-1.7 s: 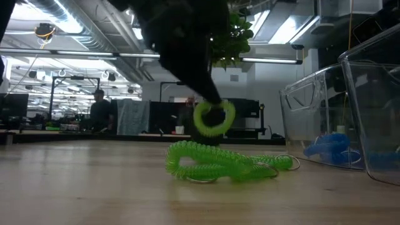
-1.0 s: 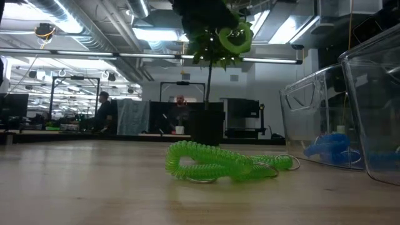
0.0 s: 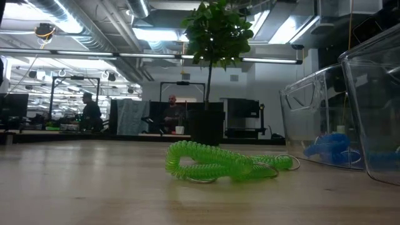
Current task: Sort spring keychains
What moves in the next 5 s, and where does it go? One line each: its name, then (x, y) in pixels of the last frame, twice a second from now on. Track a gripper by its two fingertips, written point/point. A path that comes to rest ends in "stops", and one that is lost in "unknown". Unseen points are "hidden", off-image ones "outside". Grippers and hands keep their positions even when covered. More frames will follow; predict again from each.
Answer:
robot's left gripper: outside outside outside outside outside outside outside outside outside outside (290, 26)/(296, 16)

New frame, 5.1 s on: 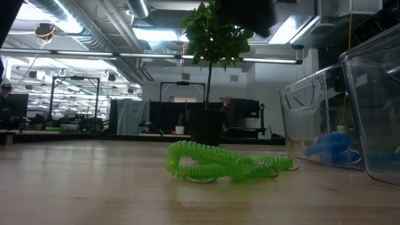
green spring keychain: (216, 159) (217, 159) (218, 159) (218, 159) (213, 159) (207, 159) hidden hidden hidden hidden hidden
robot's left gripper: (268, 35)/(271, 25) (213, 94)/(205, 94) (217, 140)/(209, 145) (221, 160)/(214, 167) (198, 172)/(197, 174) (198, 163)/(198, 163) (220, 89)/(220, 89) outside outside outside outside

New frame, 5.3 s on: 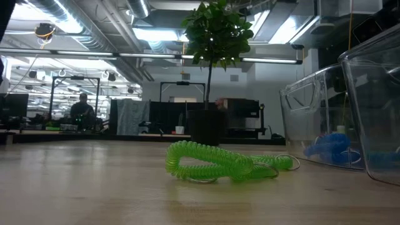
robot's left gripper: outside outside outside outside outside outside outside outside (186, 45)/(185, 41) (201, 79)/(199, 75) (164, 103)/(147, 102)

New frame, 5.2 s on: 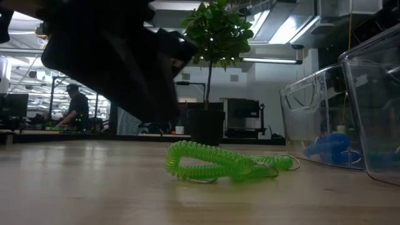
green spring keychain: (207, 162) (207, 162) (207, 162) (212, 162) (218, 142) (247, 43) hidden hidden hidden hidden hidden
robot's left gripper: (174, 120)/(154, 121) (178, 120)/(155, 121) (188, 132)/(170, 134) (199, 178)/(188, 187) (217, 164)/(217, 164) (252, 34)/(252, 33) outside outside outside outside outside

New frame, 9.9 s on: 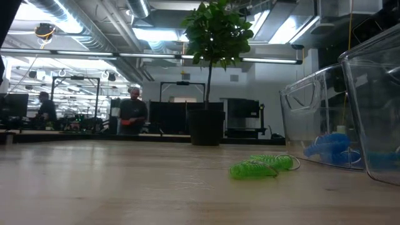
green spring keychain: (273, 162) (273, 162) (273, 162) (273, 162) (273, 163) (262, 161) (238, 154) (237, 110) hidden hidden hidden
robot's left gripper: outside (243, 61)/(239, 54) (244, 115)/(247, 116) (255, 140)/(260, 144) (260, 166)/(265, 171) (250, 176)/(252, 178) (235, 155)/(235, 155) (235, 106)/(235, 106) (244, 5)/(244, 5) outside outside

